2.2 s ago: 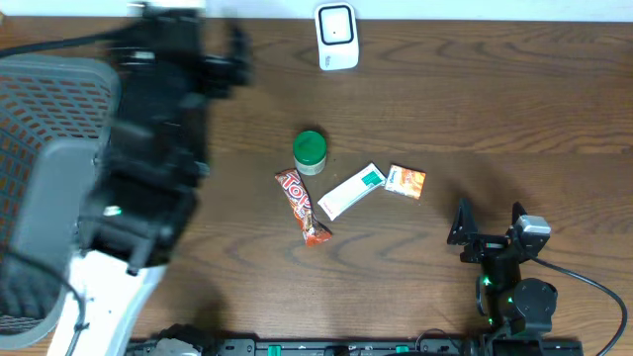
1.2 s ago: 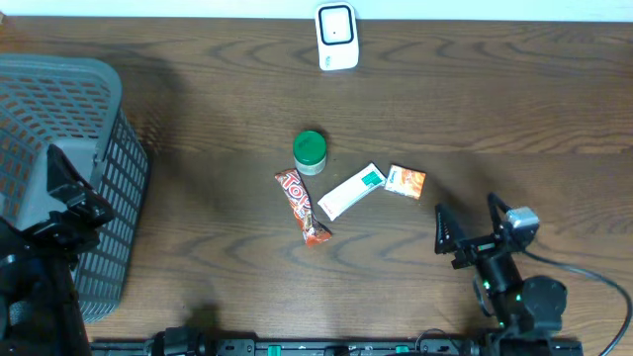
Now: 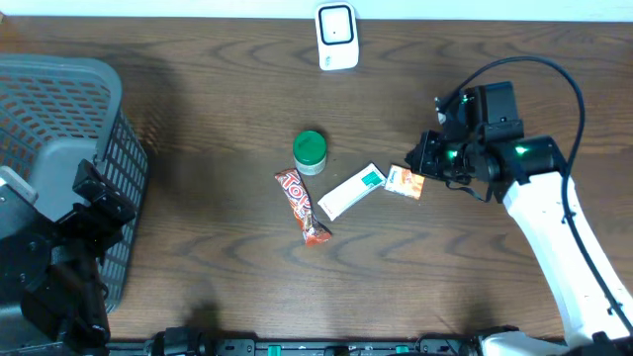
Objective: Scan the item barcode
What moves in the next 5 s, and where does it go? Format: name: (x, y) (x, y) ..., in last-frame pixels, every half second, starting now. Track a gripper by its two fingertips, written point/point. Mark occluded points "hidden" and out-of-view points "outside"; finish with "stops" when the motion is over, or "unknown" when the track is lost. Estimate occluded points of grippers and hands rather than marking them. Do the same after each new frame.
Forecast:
robot's left gripper: (21, 209)/(86, 166) (25, 213)/(87, 168) (28, 216)/(89, 171) (28, 216)/(89, 171) (29, 215)/(84, 166) (29, 215)/(83, 166) (28, 216)/(83, 166) (28, 216)/(83, 167) (28, 216)/(83, 167) (30, 219)/(85, 170) (41, 236)/(96, 187)
robot's right gripper: (407, 158)/(407, 158) (404, 177)/(404, 177) (401, 184)/(401, 184) (399, 153)/(440, 172) (388, 171)/(431, 191) (387, 167)/(430, 183) (390, 170)/(433, 185) (386, 179)/(429, 191) (394, 182)/(422, 190) (398, 189)/(424, 196) (377, 183)/(404, 191)

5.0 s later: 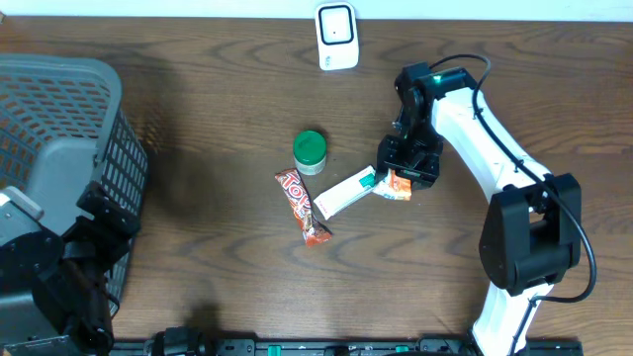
small orange and white packet: (395, 184) (386, 196) (380, 200) (371, 185) (355, 137) (346, 90) (349, 91) (341, 100) hidden (329, 103) (329, 103)
robot's left gripper: (41, 236)/(96, 187) (48, 248)/(103, 200) stops
robot's right gripper: (377, 183)/(404, 191) (368, 197)/(394, 205) (360, 198)/(386, 209) (357, 193)/(381, 203) (335, 132)/(358, 138) (334, 73)/(360, 75) (331, 56)/(365, 57) (334, 72)/(375, 71) (316, 100)/(356, 93) (329, 115)/(349, 110) (327, 107)/(366, 88)

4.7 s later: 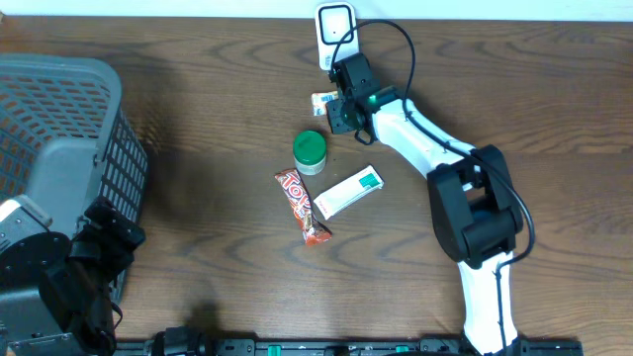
small orange and white packet: (329, 103) (329, 103) (329, 103) (329, 103) (329, 98) (358, 110) (351, 100) (323, 44) (324, 33) (347, 32) (335, 24)
robot's right gripper: (333, 115)/(351, 110) (336, 122)/(368, 95) (341, 120)/(357, 89) (330, 115)/(343, 86) (341, 104)/(341, 104) (367, 98)/(367, 98) (368, 132)/(368, 132) (320, 47)/(320, 47) (323, 50)/(322, 50) (343, 38)/(343, 39) (323, 31)/(323, 32)

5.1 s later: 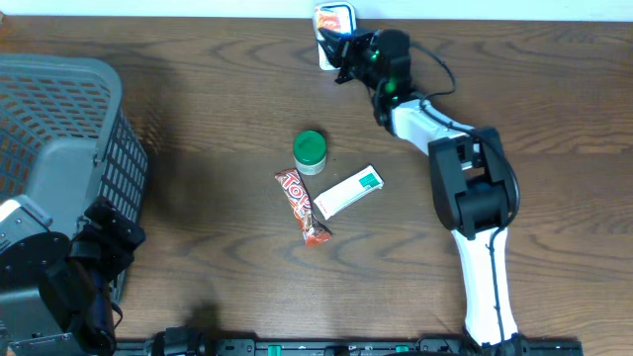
small orange and white packet: (330, 23) (328, 12) (318, 12) (303, 19) (300, 23) (344, 14) (339, 26) (324, 30) (318, 21) hidden hidden
robot's right gripper: (319, 32)/(318, 33) (317, 27)/(317, 28) (314, 17)/(313, 18) (296, 46)/(296, 47) (294, 36)/(294, 37) (348, 18)/(348, 19) (338, 35)/(338, 35) (314, 52)/(314, 53) (315, 30)/(315, 31) (494, 68)/(495, 69) (629, 182)/(630, 183)

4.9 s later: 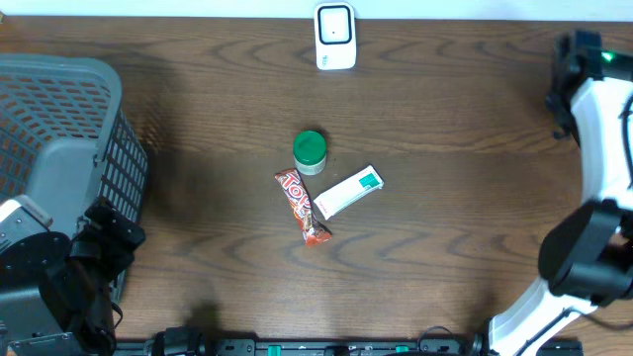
white jar with green lid: (310, 152) (310, 152) (310, 152) (310, 152) (308, 152) (306, 151) (334, 149) (352, 149) stops
robot's right gripper: (624, 153)/(624, 154) (612, 186)/outside (442, 101)/(490, 125) (296, 122)/(341, 144) (286, 125)/(324, 152) (289, 150)/(311, 163) (313, 157)/(352, 152) (321, 139)/(369, 129) (329, 127)/(369, 154) (332, 129)/(351, 167) (340, 141)/(352, 165)

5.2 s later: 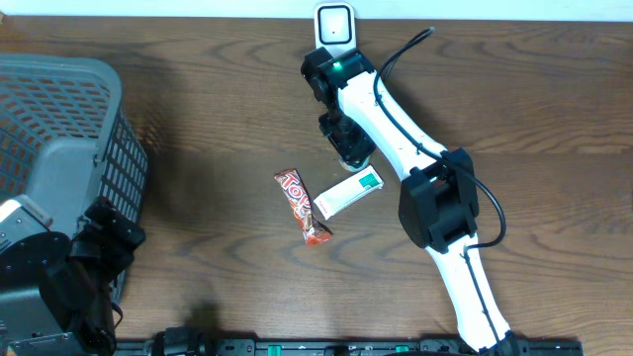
white jar with green lid: (355, 149) (359, 142) (343, 131) (335, 136) (335, 136) (334, 136) (333, 136) (334, 136) (335, 138) (337, 144) (344, 144)
robot's right gripper: (342, 144)/(357, 164) (346, 145)/(372, 151) (335, 140)/(359, 129) (323, 162)/(355, 135) (308, 124)/(352, 108) (333, 107)/(355, 153) (319, 101)/(325, 146) (321, 106)/(325, 149) (329, 131)/(331, 154) (325, 138)/(341, 159) (327, 140)/(349, 157)

